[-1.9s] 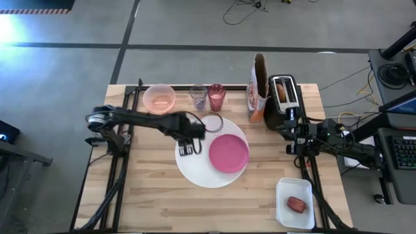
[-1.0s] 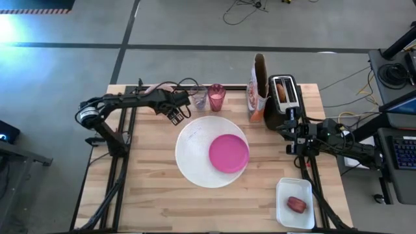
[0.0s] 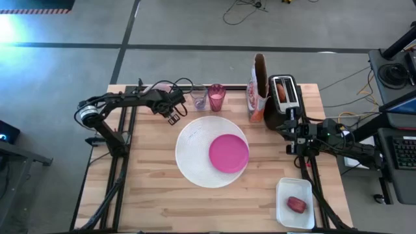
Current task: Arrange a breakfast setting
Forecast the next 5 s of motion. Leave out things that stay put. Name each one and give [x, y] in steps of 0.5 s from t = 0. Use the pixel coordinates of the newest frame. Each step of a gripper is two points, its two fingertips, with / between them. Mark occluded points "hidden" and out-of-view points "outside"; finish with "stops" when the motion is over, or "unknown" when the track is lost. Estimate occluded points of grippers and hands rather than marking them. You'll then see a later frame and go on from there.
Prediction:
light pink bowl: [158, 99] [166, 116] [178, 132] [190, 143] [193, 146] stops
robot's left gripper: [165, 109]/[166, 110] [168, 120]/[168, 120] [187, 156]/[187, 156] [194, 160]/[194, 160] [195, 164]/[195, 164] [194, 162]/[194, 165] [194, 171]/[194, 174] [183, 163]/[183, 166] [175, 155]/[176, 158] [175, 151]/[176, 154] [177, 141]/[178, 144]
robot's right gripper: [278, 130]/[278, 128] [278, 130]/[278, 128] [278, 130]/[278, 128] [278, 130]/[278, 128] [278, 130]/[278, 128] [278, 130]/[278, 128] [278, 130]/[279, 128] [280, 127]/[280, 126] [282, 122]/[281, 120] [272, 108]/[272, 104] [264, 104]/[266, 100]

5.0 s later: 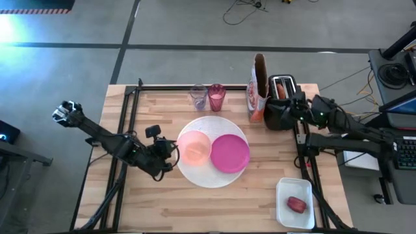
robot's left gripper: [177, 141]/[178, 144] [176, 140]/[177, 143] [175, 139]/[176, 142] [175, 141]/[176, 144] [175, 142]/[175, 145] [173, 144]/[174, 147] [169, 143]/[170, 146] [166, 143]/[167, 145] stops
robot's right gripper: [264, 104]/[266, 100] [259, 101]/[261, 98] [251, 102]/[253, 98] [236, 103]/[239, 98] [227, 108]/[229, 103] [218, 111]/[218, 106] [214, 104]/[215, 99] [215, 97]/[217, 93] [214, 101]/[215, 96] [214, 100]/[215, 97] [213, 102]/[213, 102]

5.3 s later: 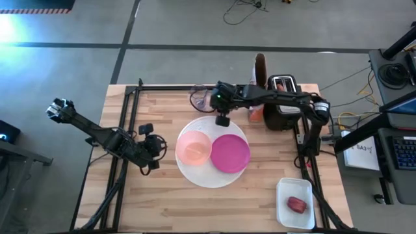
pink translucent cup: [218, 98] hidden hidden hidden [214, 121] stops
robot's right gripper: [214, 105]/[214, 105] [212, 120]/[212, 120] [210, 122]/[210, 122] [210, 124]/[210, 122] [210, 115]/[211, 112] [232, 109]/[235, 104] [241, 123]/[248, 115] [246, 122]/[256, 116] [250, 114]/[261, 111] [254, 107]/[265, 106] [254, 98]/[264, 97]

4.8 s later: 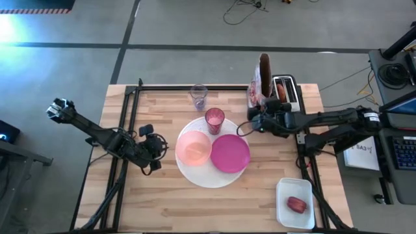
cereal bag: [259, 88] [257, 88] [255, 88] [247, 90] [253, 94] [257, 105] [258, 123] [253, 137] [245, 150] [236, 163] [231, 169]
robot's left gripper: [168, 144]/[169, 146] [168, 143]/[168, 146] [168, 143]/[168, 146] [168, 143]/[169, 146] [167, 139]/[168, 142] [166, 136]/[168, 139] [167, 133]/[168, 135] [169, 135]/[171, 137] [171, 136]/[173, 138] [164, 122]/[166, 125] [155, 116]/[157, 118]
robot's right gripper: [255, 101]/[266, 100] [256, 96]/[261, 95] [259, 95]/[259, 95] [254, 93]/[254, 93] [259, 84]/[259, 84] [262, 93]/[262, 93] [265, 110]/[265, 110] [263, 123]/[263, 123] [245, 136]/[245, 136] [231, 152]/[231, 152] [227, 152]/[227, 152]

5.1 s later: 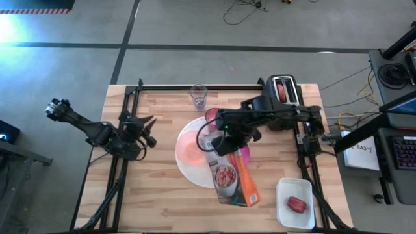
cereal bag: [230, 169] [227, 169] [222, 171] [216, 173] [201, 170] [199, 171] [199, 171] [199, 172] [200, 172] [199, 168] [198, 166]
robot's right gripper: [227, 152]/[227, 152] [226, 148]/[226, 148] [221, 145]/[221, 145] [215, 149]/[215, 149] [205, 139]/[205, 139] [205, 138]/[205, 138] [206, 138]/[206, 138] [206, 137]/[206, 137] [208, 138]/[208, 138] [208, 133]/[208, 133] [208, 133]/[208, 133]

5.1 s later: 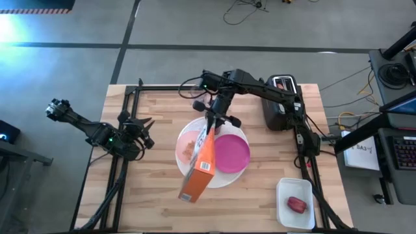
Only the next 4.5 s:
cereal bag: [198, 166] [197, 166] [196, 166] [196, 168] [196, 168] [196, 167] [197, 169] [202, 165] [209, 154] [217, 140]
robot's left gripper: [152, 118]/[154, 121] [152, 118]/[154, 121] [152, 119]/[154, 121] [153, 119]/[154, 121] [153, 119]/[154, 121] [153, 119]/[154, 121] [153, 119]/[154, 121] [153, 119]/[154, 121] [154, 120]/[156, 122] [172, 137]/[173, 140]
robot's right gripper: [208, 133]/[208, 133] [209, 133]/[209, 133] [209, 133]/[209, 133] [208, 135]/[208, 135] [208, 135]/[208, 135] [208, 136]/[208, 136] [208, 137]/[208, 137] [210, 139]/[210, 139] [222, 136]/[222, 136] [232, 126]/[232, 126]

